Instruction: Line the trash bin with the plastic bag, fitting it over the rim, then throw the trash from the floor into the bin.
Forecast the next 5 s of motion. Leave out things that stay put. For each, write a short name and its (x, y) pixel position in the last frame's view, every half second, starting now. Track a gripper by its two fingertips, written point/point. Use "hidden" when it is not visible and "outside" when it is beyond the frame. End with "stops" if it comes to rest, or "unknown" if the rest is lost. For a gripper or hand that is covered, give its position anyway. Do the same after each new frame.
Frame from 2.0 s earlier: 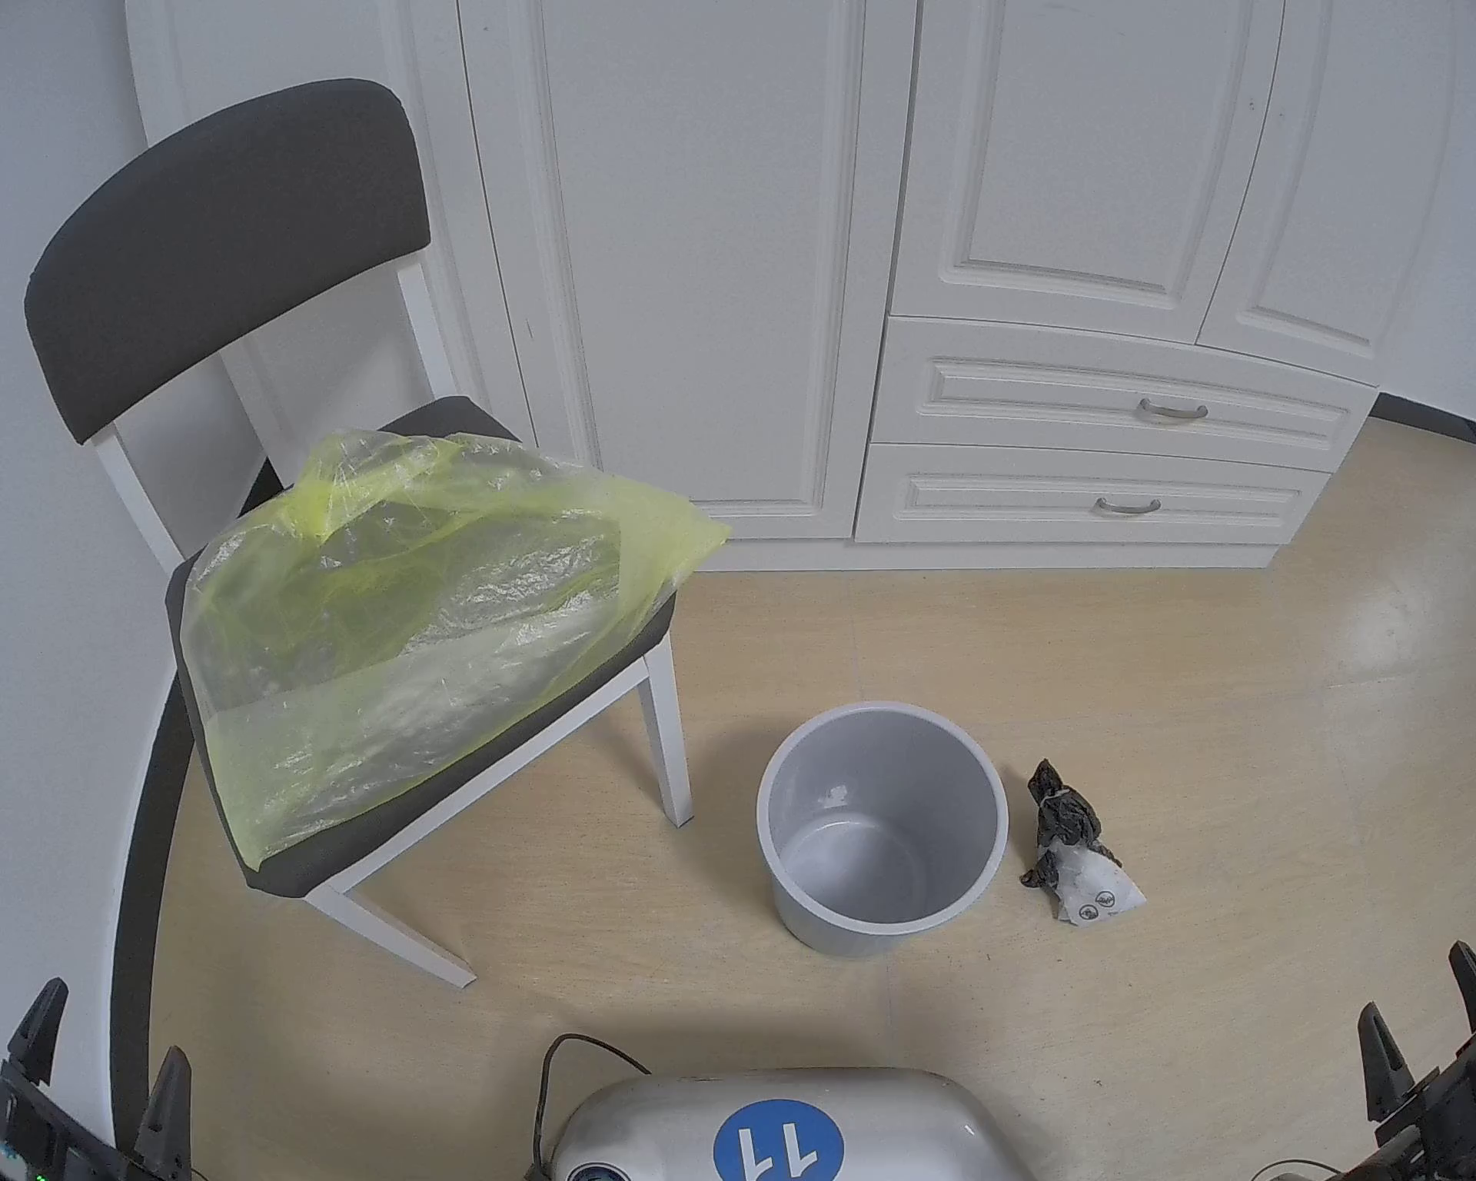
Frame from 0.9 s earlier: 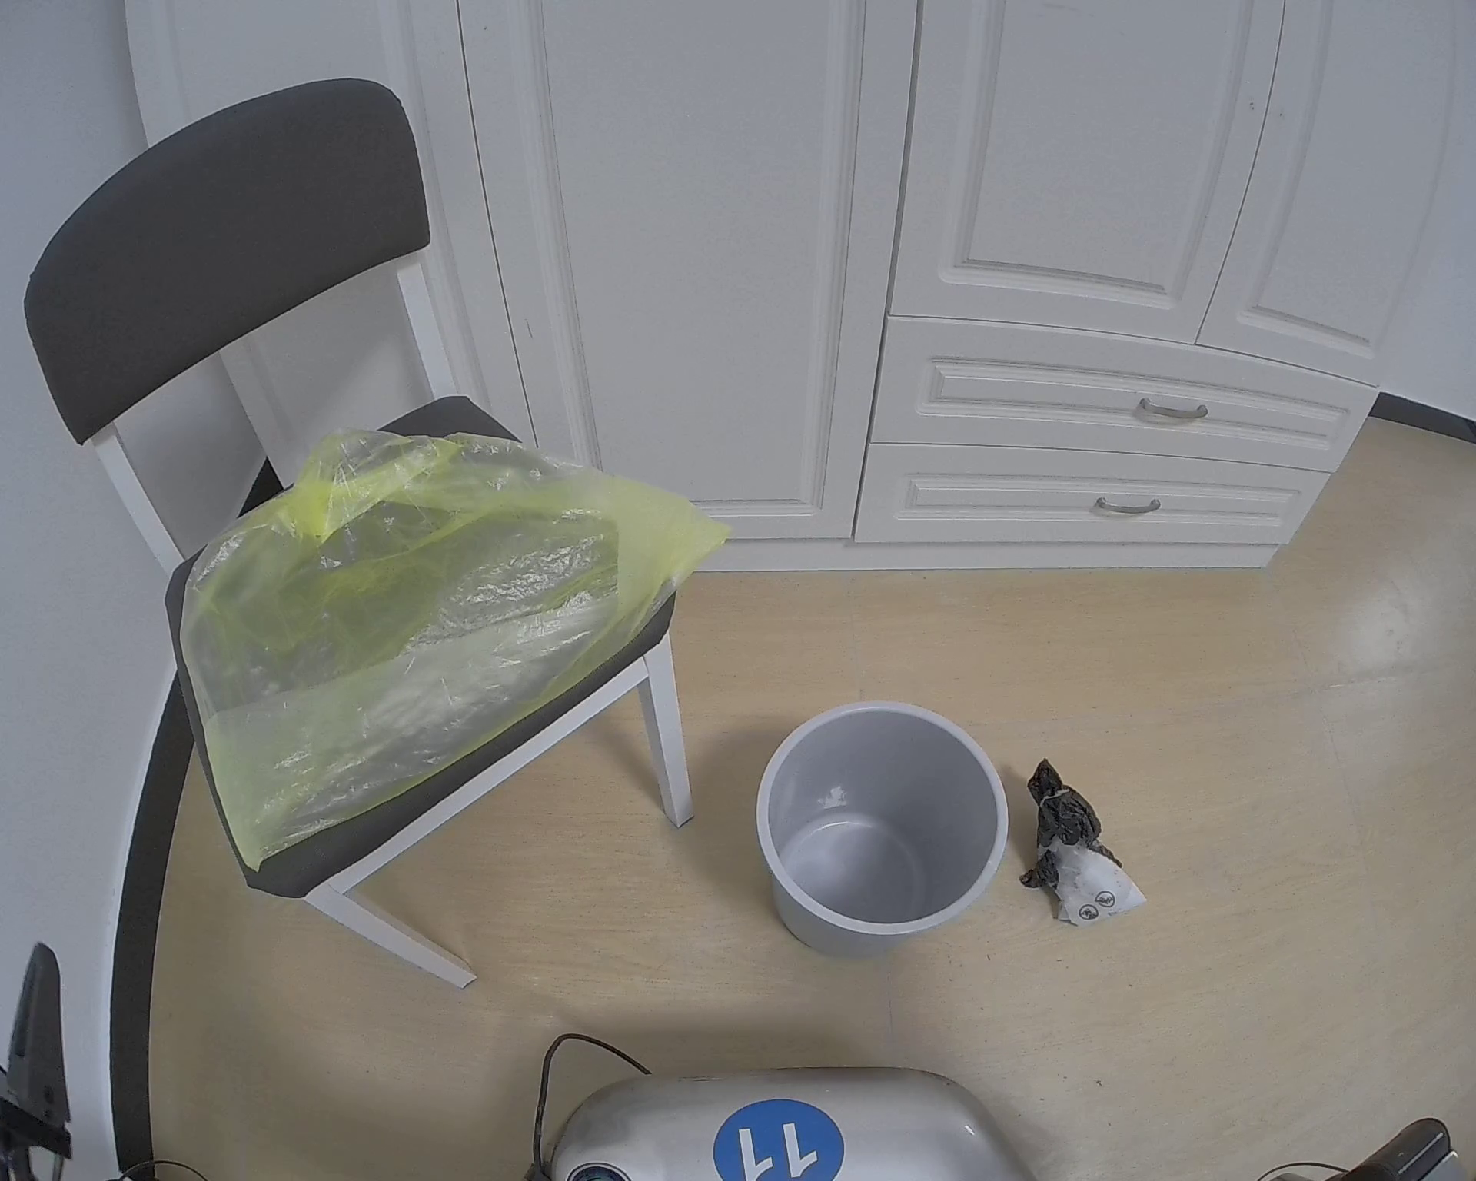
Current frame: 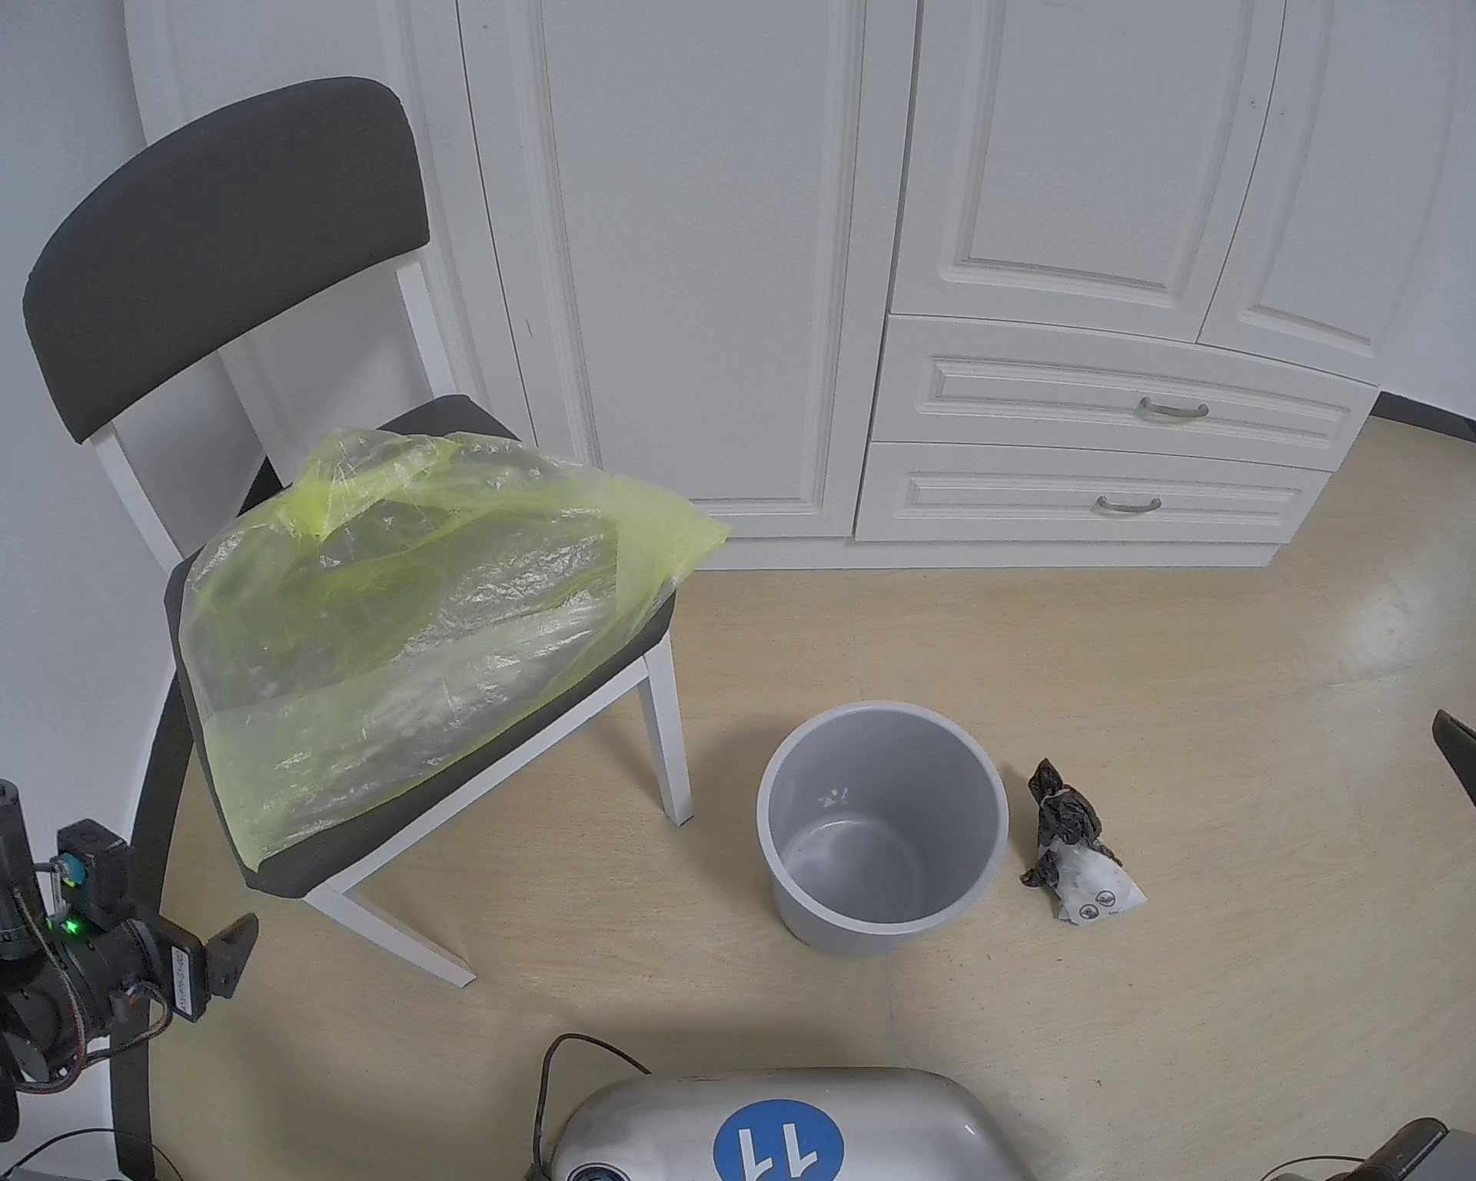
yellow plastic bag: (415, 611) (415, 611) (415, 611) (415, 611) (415, 607) (417, 584) (419, 574) stops
robot's left gripper: (135, 861)/(251, 924) (164, 895)/(276, 956) (168, 904)/(279, 970) (181, 880)/(289, 949) (176, 824)/(285, 886) (168, 767)/(277, 824) (166, 733)/(277, 777) (149, 679)/(262, 706) (178, 700)/(288, 726) (182, 693)/(291, 717) (197, 733)/(306, 774)
robot's right gripper: (1440, 719)/outside (1419, 733)/outside (1415, 735)/outside (1412, 737)/outside (1414, 734)/outside (1415, 730)/outside (1419, 724)/outside stops

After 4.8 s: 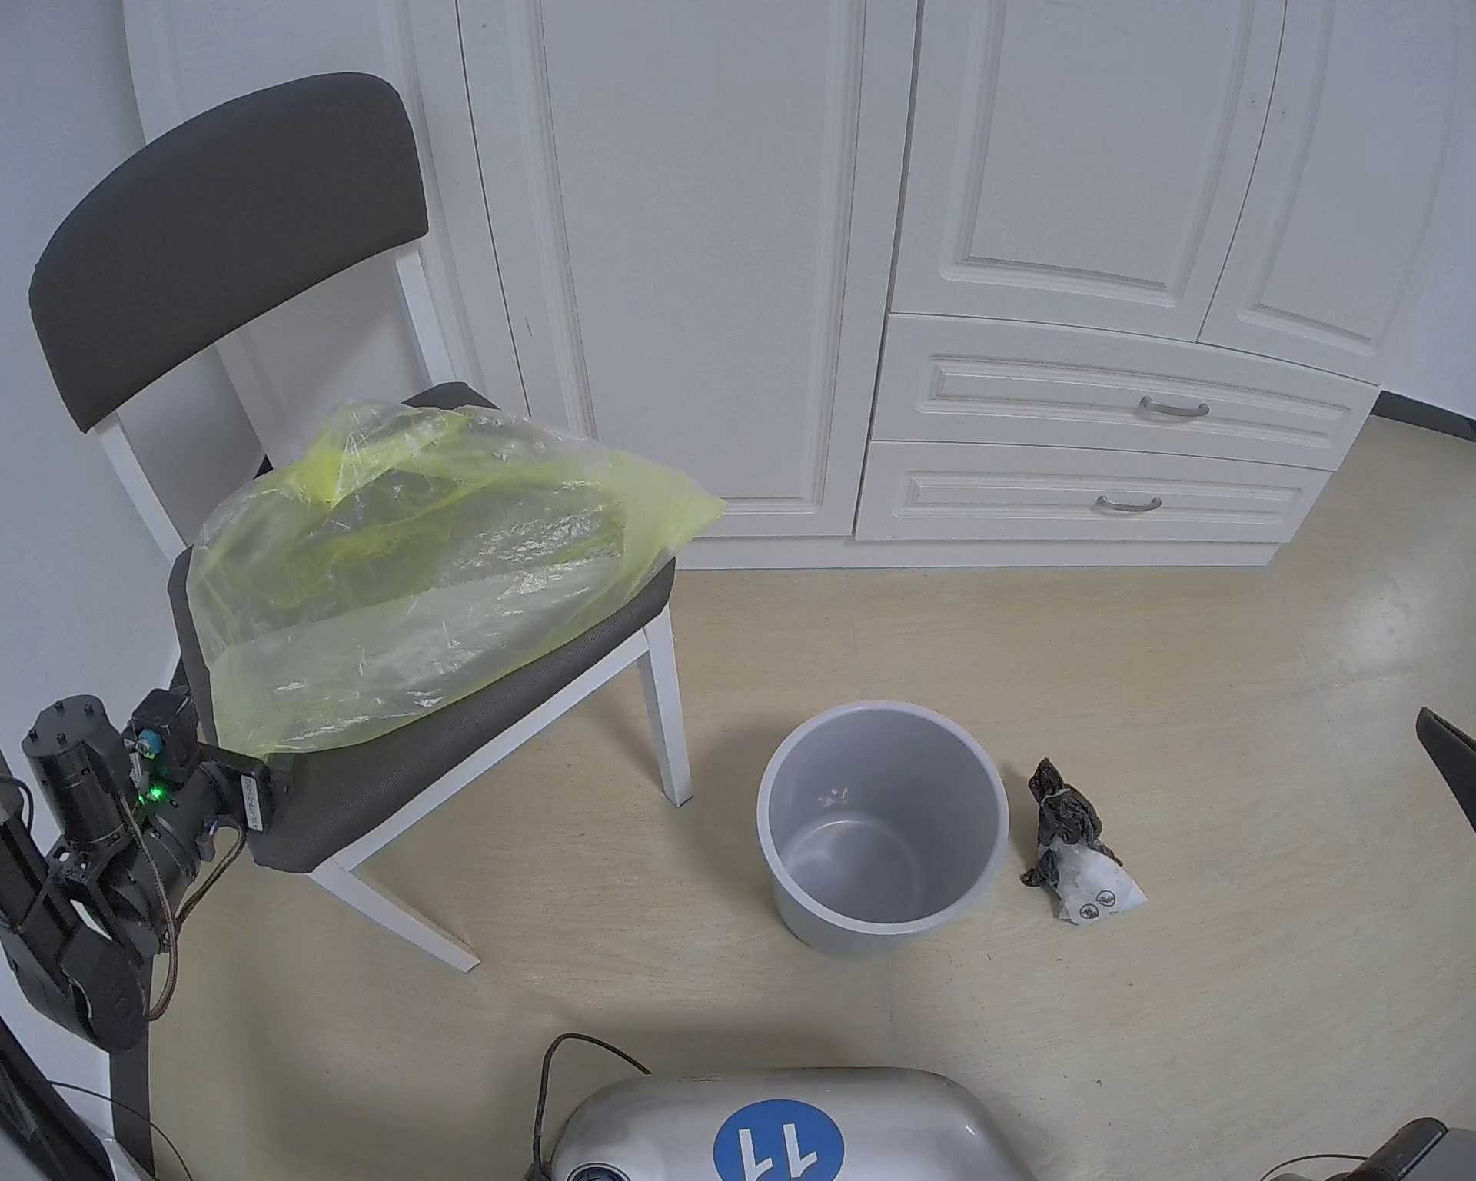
yellow plastic bag: (420, 570) (419, 573) (418, 576) (417, 577) (417, 577) (421, 577) (444, 575) (461, 577) (475, 581) stops
grey and white chair: (360, 517) (360, 517) (360, 517) (360, 517) (360, 517) (362, 517) (371, 522) (376, 528) stops
robot's left gripper: (188, 702)/(298, 730) (150, 755)/(251, 792) (74, 784)/(163, 800) (160, 844)/(165, 845) (248, 843)/(253, 845) (300, 837)/(304, 839) (367, 875)/(371, 877) (451, 912)/(455, 915) (355, 951)/(359, 954) (217, 875)/(222, 877) (155, 777)/(160, 780)
robot's right gripper: (1425, 717)/outside (1422, 721)/outside (1417, 729)/outside (1398, 744)/(1469, 708) (1393, 743)/(1465, 709) (1398, 738)/(1468, 704) (1402, 737)/(1472, 703) (1403, 736)/(1473, 702) (1398, 750)/(1466, 712) (1386, 766)/(1457, 724) (1388, 764)/(1458, 722)

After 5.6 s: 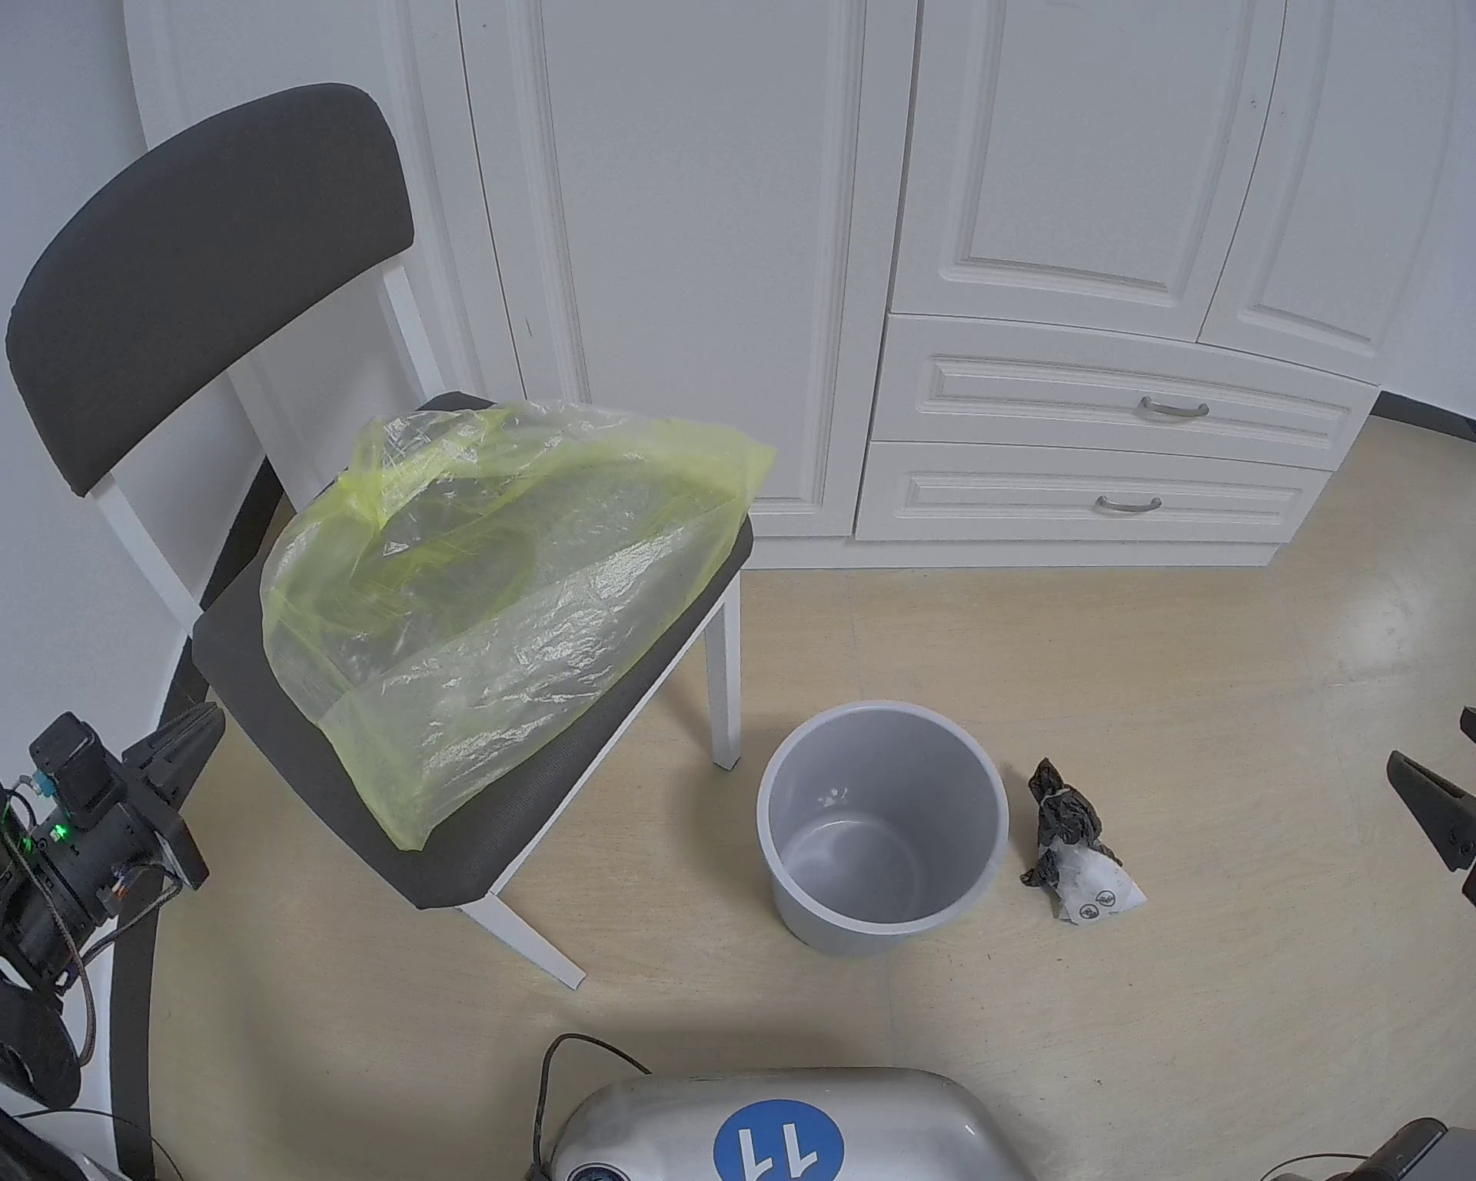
yellow plastic bag: (487, 584) (487, 584) (487, 584) (487, 584) (488, 587) (486, 575) (482, 553) (477, 531) (487, 528) (479, 528) (472, 528)
robot's left gripper: (214, 718)/(219, 722) (235, 682)/(344, 741) (335, 641)/(469, 679) (315, 684)/(451, 766) (314, 759)/(439, 851) (324, 773)/(442, 872) (306, 731)/(425, 822) (192, 629)/(322, 697) (217, 595)/(344, 649) (219, 630)/(336, 683) (269, 667)/(295, 679)

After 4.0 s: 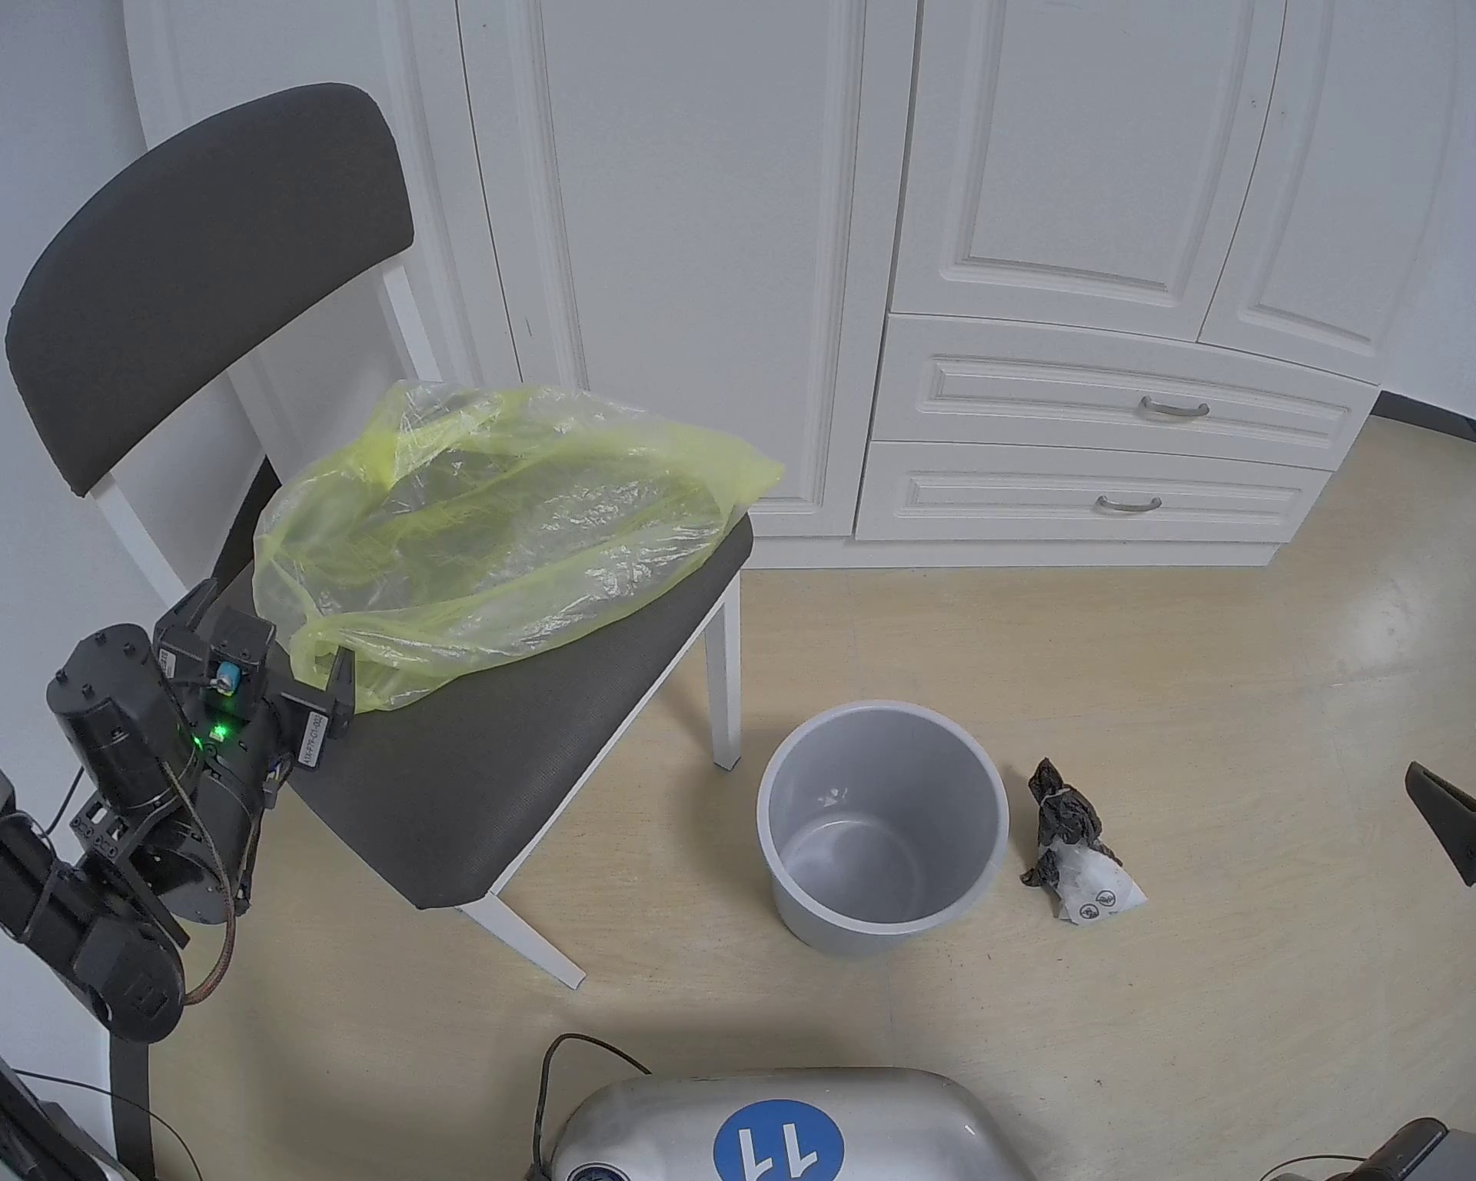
yellow plastic bag: (487, 528) (479, 528) (472, 528) (464, 531) (525, 560) (613, 556) (643, 592) (674, 627) (696, 650) (765, 682) (872, 692)
robot's left gripper: (217, 595)/(344, 649) (219, 630)/(336, 683) (269, 667)/(295, 679) (282, 652)/(288, 655) (411, 596)/(419, 599) (500, 522)/(509, 525) (532, 530)/(542, 533) (563, 578)/(572, 581) (602, 634)/(611, 638) (727, 565)/(740, 573) (754, 360)/(768, 362)
robot's right gripper: (1414, 770)/outside (1420, 765)/outside (1416, 769)/outside (1402, 780)/(1472, 729) (1387, 787)/(1459, 735) (1380, 778)/(1450, 721) (1410, 775)/outside (1400, 785)/(1472, 725) (1394, 804)/(1467, 735) (1320, 796)/(1396, 728) (1229, 947)/(1308, 837)

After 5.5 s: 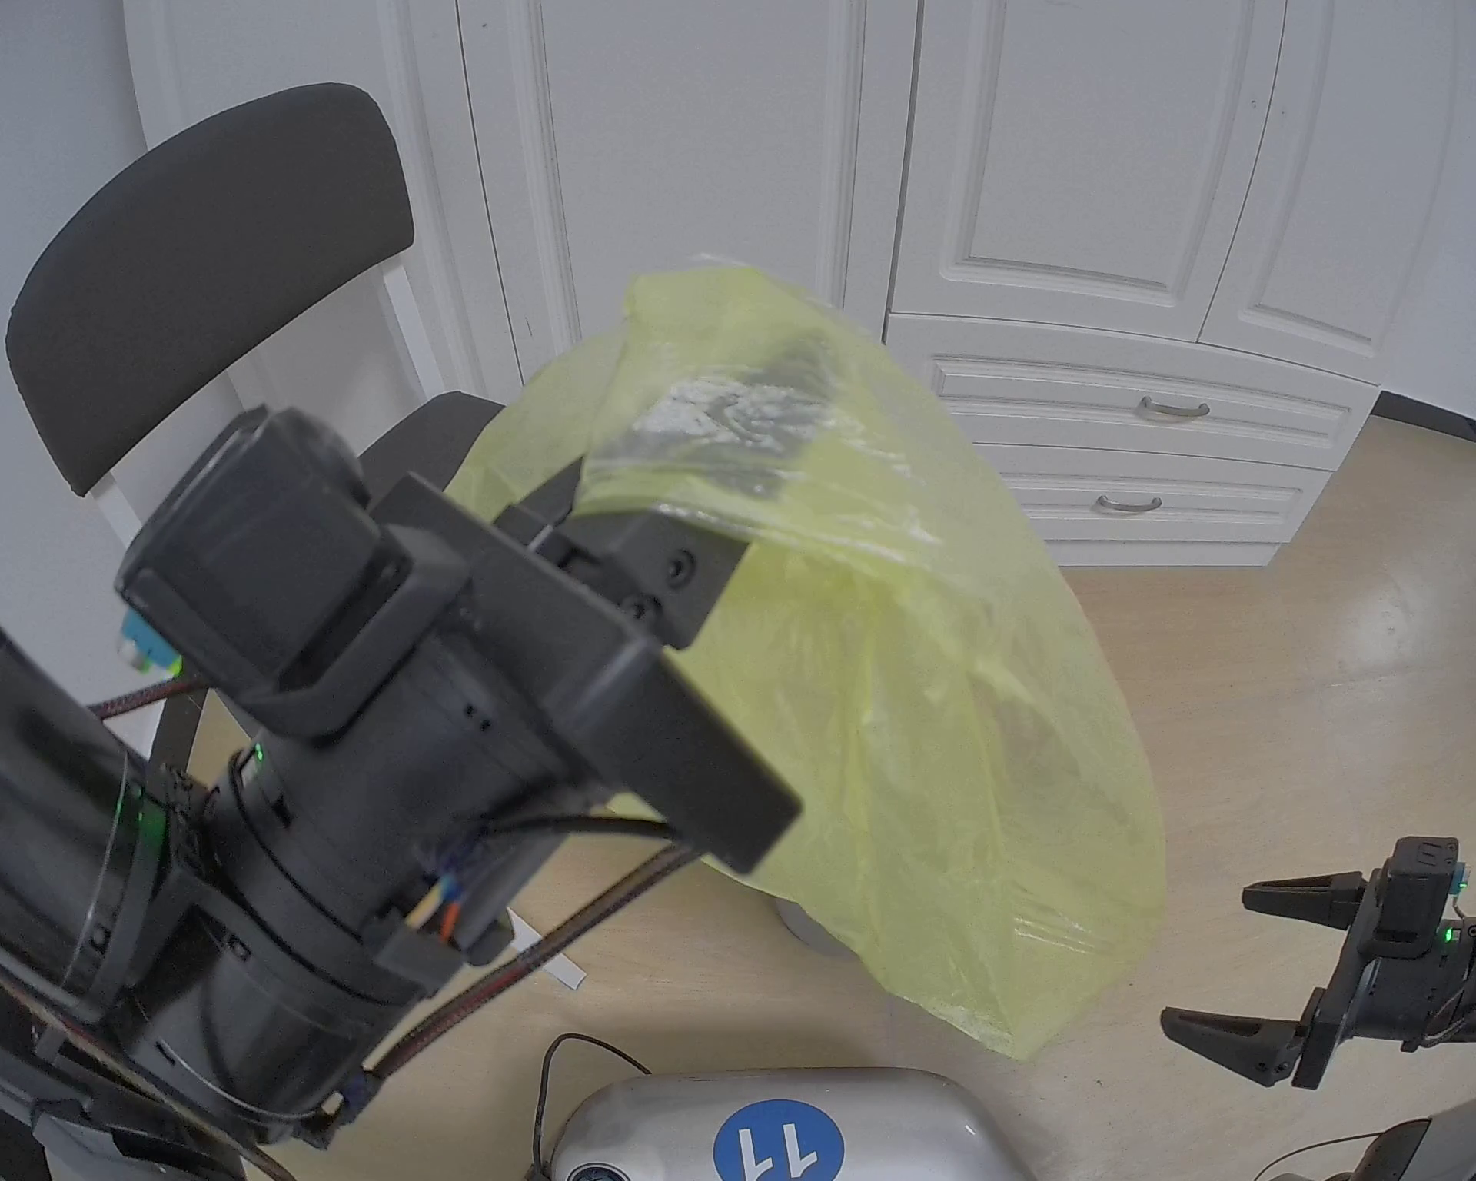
yellow plastic bag: (846, 653) (851, 590) (846, 575) (841, 559) (858, 588) (956, 763) (1003, 810) (993, 824) (989, 803) (986, 782) (978, 804)
robot's left gripper: (812, 363)/(828, 365) (818, 294)/(839, 295) (767, 246)/(787, 245) (731, 206)/(750, 203) (758, 361)/(775, 363) (773, 564)/(786, 569) (789, 679)/(801, 685) (740, 681)/(752, 687) (695, 730)/(703, 734) (708, 760)/(715, 764) (701, 776)/(708, 780)
robot's right gripper: (1171, 1015)/(1248, 898) (1090, 954)/(1181, 876) (1094, 874)/(1184, 826) (1120, 862)/(1155, 845) (1164, 806)/(1168, 804) (1260, 747)/(1264, 746) (1262, 762)/(1266, 760) (1231, 792)/(1235, 790) (1280, 751)/(1285, 750) (1281, 767)/(1286, 764) (1310, 797)/(1314, 794)

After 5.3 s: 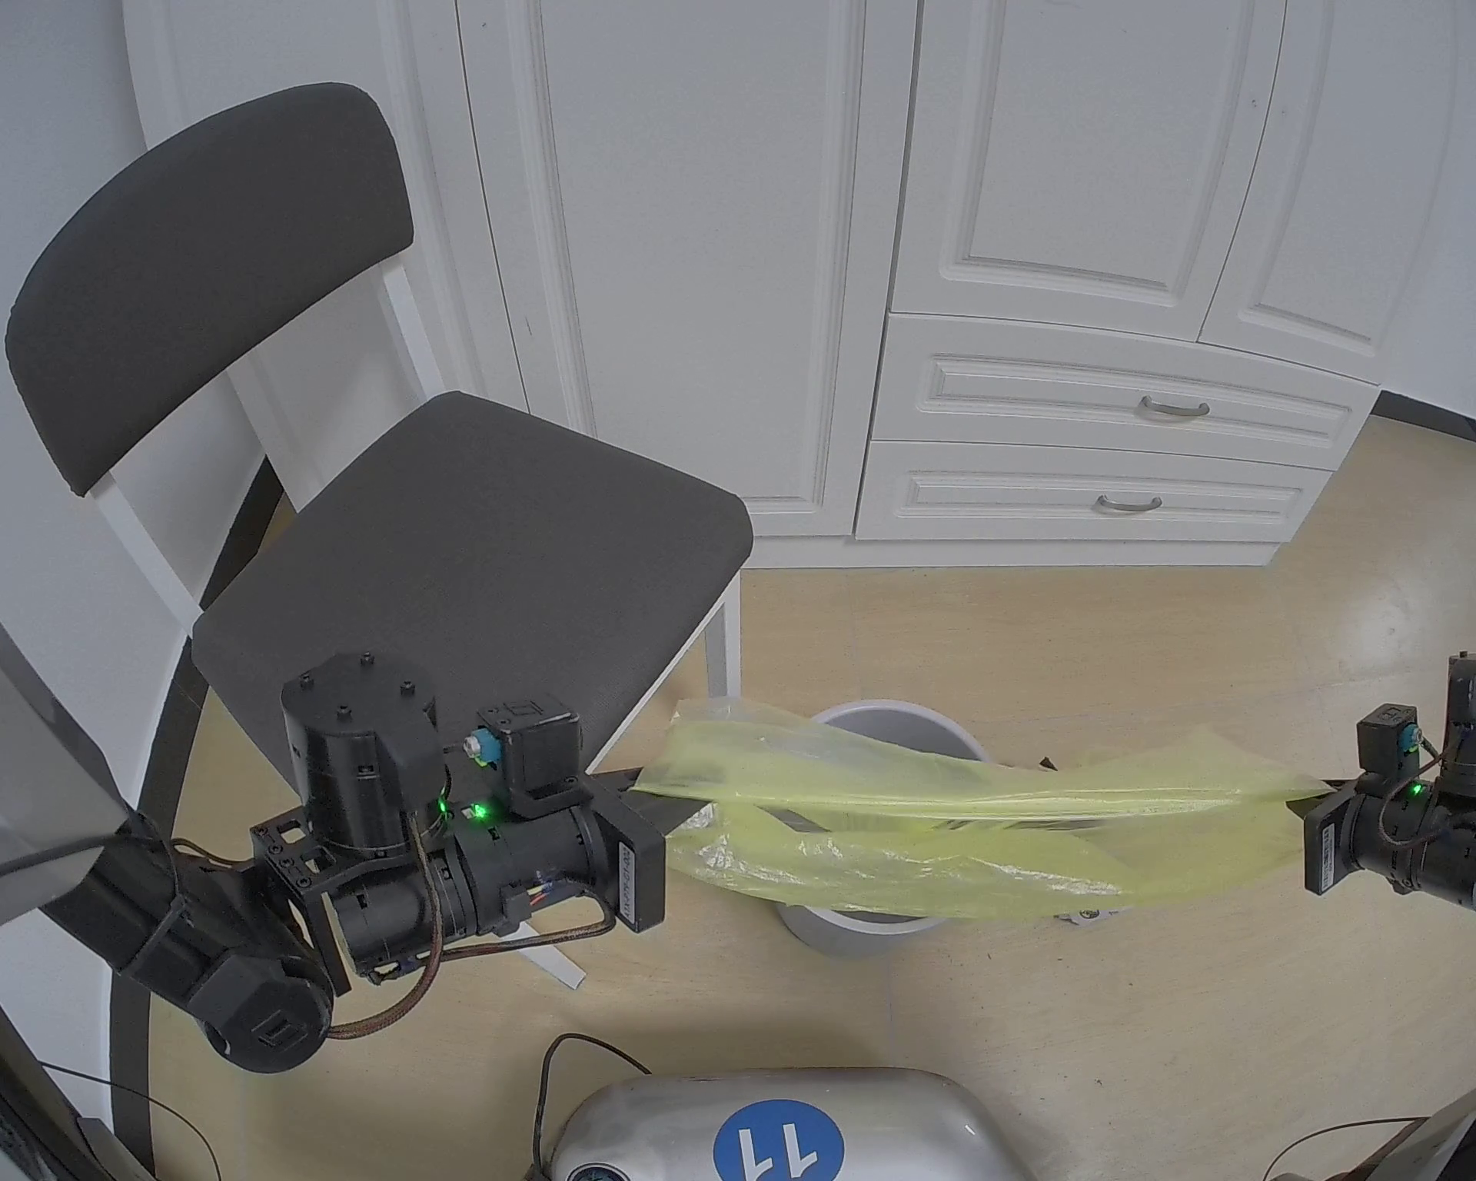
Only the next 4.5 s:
yellow plastic bag: (973, 824) (996, 855) (1019, 886) (948, 852) (922, 853) (910, 848) (903, 841) (895, 833) (883, 867) (891, 888)
robot's left gripper: (712, 779)/(719, 784) (924, 785)/(931, 792) (986, 788)/(994, 792) (887, 704)/(894, 705) (883, 717)/(889, 716) (828, 694)/(833, 692) (771, 742)/(776, 742) (646, 793)/(651, 796) (642, 841)/(648, 844) (678, 875)/(683, 879)
robot's right gripper: (1293, 795)/(1297, 792) (1206, 765)/(1210, 761) (1144, 820)/(1148, 816) (1050, 779)/(1055, 779) (1009, 814)/(1014, 814) (1016, 749)/(1020, 751) (1039, 772)/(1043, 773) (1134, 804)/(1139, 802) (1140, 867)/(1144, 864) (1127, 907)/(1132, 904)

